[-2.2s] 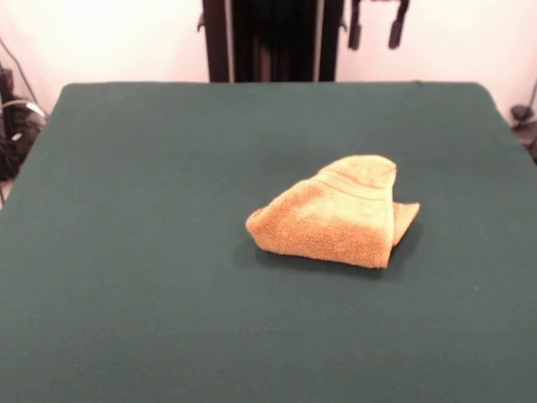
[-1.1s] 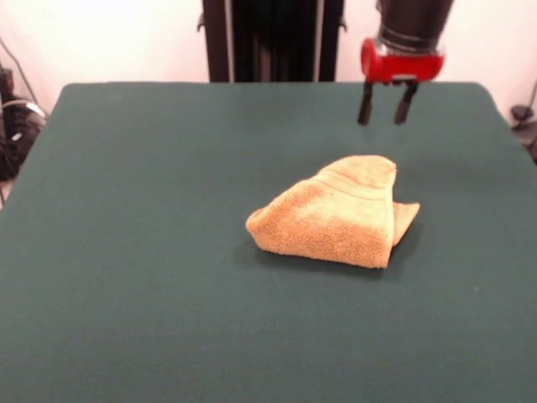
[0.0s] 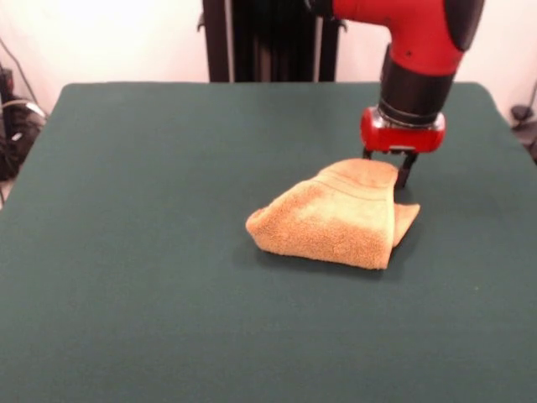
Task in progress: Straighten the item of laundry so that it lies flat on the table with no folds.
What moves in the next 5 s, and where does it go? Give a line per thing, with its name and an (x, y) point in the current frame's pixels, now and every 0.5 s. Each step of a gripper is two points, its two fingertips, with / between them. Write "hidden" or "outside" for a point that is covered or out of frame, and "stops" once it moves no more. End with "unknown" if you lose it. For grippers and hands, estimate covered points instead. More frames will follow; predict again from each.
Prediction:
orange towel: (338, 219) (338, 219) (338, 219) (338, 219) (338, 219) (338, 220) (338, 220) (339, 220) (340, 218) (340, 220) (338, 245)
gripper: (398, 187)/(371, 186) (399, 187)/(372, 184) (401, 175)/(375, 172) (410, 149)/(384, 144) (410, 156)/(384, 150) (404, 183)/(378, 176) (397, 194)/(372, 187) (397, 192)/(372, 184) (405, 184)/(380, 176) (399, 196)/(373, 187) (348, 232)/(319, 220)

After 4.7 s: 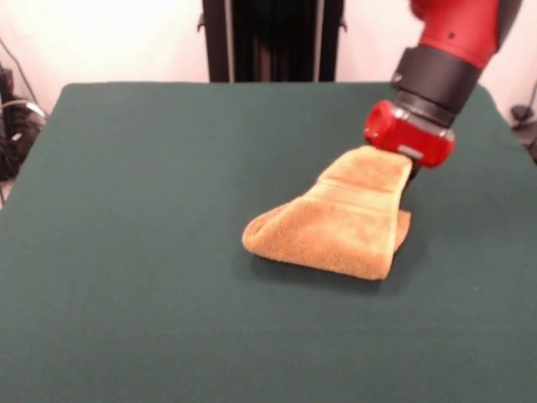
orange towel: (339, 223) (337, 260) (333, 274) (332, 271) (325, 262) (324, 260) (323, 252) (330, 209) (284, 199) (214, 236) (194, 259)
gripper: (388, 207)/(362, 197) (341, 236)/(311, 223) (346, 242)/(313, 229) (346, 226)/(314, 214) (338, 166)/(315, 150) (310, 184)/(287, 161) (306, 190)/(281, 165) (300, 88)/(276, 58) (228, 29)/outside (128, 112)/(104, 86) (166, 174)/(138, 157)

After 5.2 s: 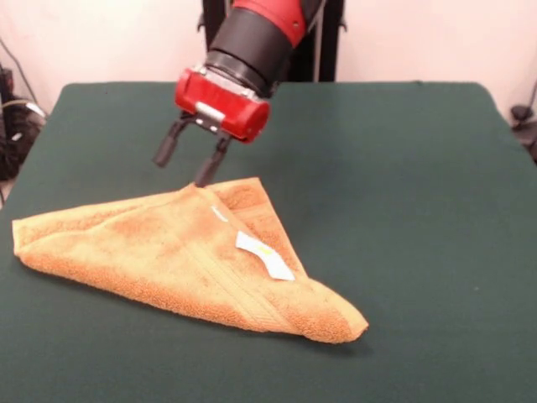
gripper: (191, 182)/(162, 167) (244, 205)/(215, 193) (278, 218)/(250, 207) (301, 226)/(274, 214) (302, 227)/(275, 215) (284, 226)/(258, 214) (264, 227)/(239, 215) (257, 231)/(232, 220) (238, 227)/(212, 215) (214, 229)/(187, 218) (208, 241)/(181, 229)

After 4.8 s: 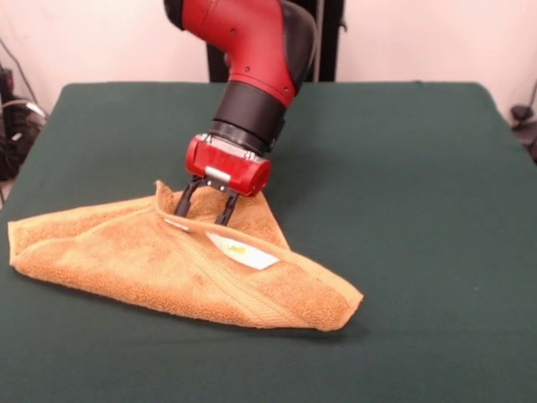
orange towel: (187, 259) (187, 259) (189, 260) (190, 261) (190, 262) (188, 263) (183, 268) (169, 281) (164, 288) stops
gripper: (208, 240)/(181, 228) (209, 241)/(182, 229) (222, 238)/(195, 226) (238, 244)/(211, 233) (237, 248)/(209, 238) (236, 251)/(207, 241) (232, 255)/(202, 247) (203, 275)/(172, 266) (183, 289)/(149, 279) (177, 298)/(143, 288) (178, 317)/(143, 308)

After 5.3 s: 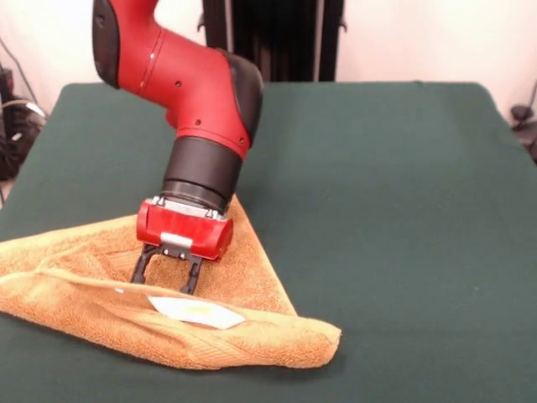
gripper: (172, 319)/(137, 310) (175, 322)/(135, 311) (185, 330)/(143, 320) (184, 352)/(145, 342) (184, 344)/(144, 333) (214, 331)/(171, 320) (217, 314)/(174, 304) (181, 315)/(146, 304) (182, 320)/(148, 309) (208, 322)/(172, 309) (208, 339)/(170, 327)

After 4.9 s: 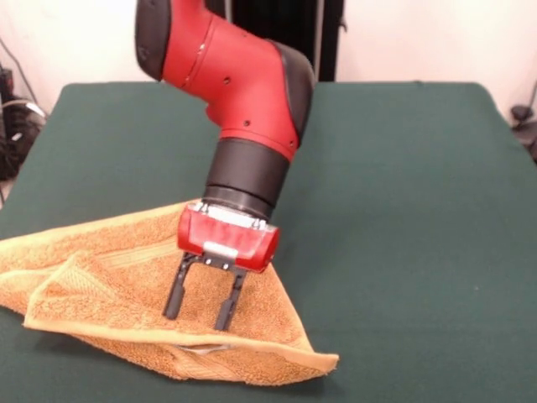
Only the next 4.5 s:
gripper: (214, 334)/(176, 322) (195, 354)/(155, 345) (196, 354)/(156, 343) (219, 334)/(170, 326) (218, 352)/(175, 343) (207, 336)/(169, 322) (206, 300)/(164, 285) (163, 284)/(127, 270) (180, 285)/(149, 271) (187, 287)/(156, 275)

